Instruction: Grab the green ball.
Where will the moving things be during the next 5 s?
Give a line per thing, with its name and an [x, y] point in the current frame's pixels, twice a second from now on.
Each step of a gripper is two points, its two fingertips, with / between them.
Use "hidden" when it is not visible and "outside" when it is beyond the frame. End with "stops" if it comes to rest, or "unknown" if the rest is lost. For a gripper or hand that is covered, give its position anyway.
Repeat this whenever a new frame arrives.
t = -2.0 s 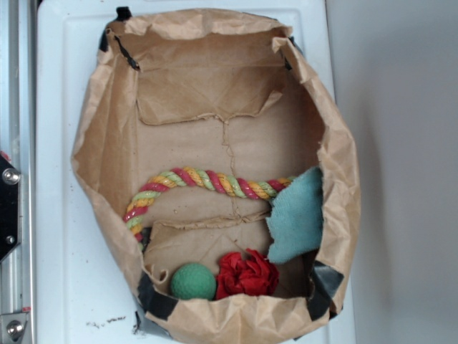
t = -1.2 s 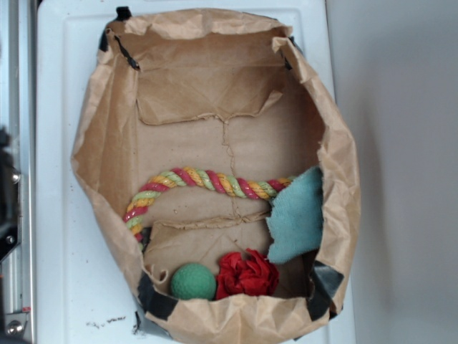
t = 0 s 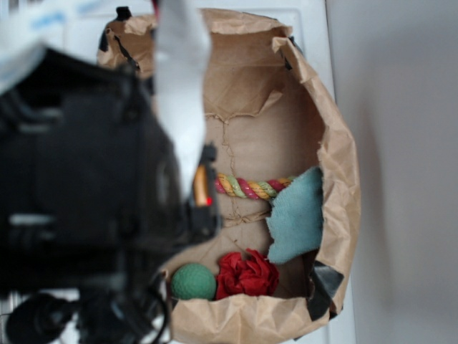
robot's right gripper: [187, 158]/[202, 274] [210, 120]/[226, 225] [212, 138]/[234, 229] [188, 179]/[227, 264] [191, 195]/[231, 282] [225, 186]/[268, 267] [171, 147]/[206, 222] [182, 152]/[214, 218] [178, 187]/[206, 251] [178, 224]/[203, 296] [187, 235]/[210, 311]

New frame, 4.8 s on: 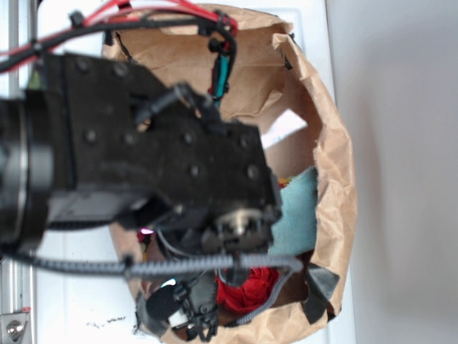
robot's right gripper: [183, 237]/[206, 312] [188, 235]/[211, 311] [181, 242]/[196, 318] [195, 244]/[206, 318] [198, 265]/[209, 342] [201, 283]/outside [215, 287]/outside [223, 287]/outside [215, 279]/outside [207, 273]/[216, 341] [198, 279]/[203, 328]

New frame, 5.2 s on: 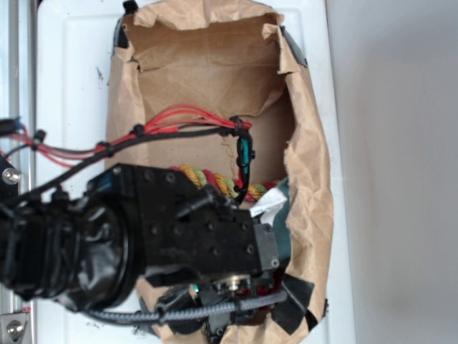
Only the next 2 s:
red crumpled paper: [252, 281] [250, 279] [245, 283] [241, 286] [236, 290]
robot's right gripper: [197, 284]/[201, 326] [199, 273]/[204, 308] [225, 190]/[237, 222] [283, 147]/[298, 183] [285, 153]/[289, 196]

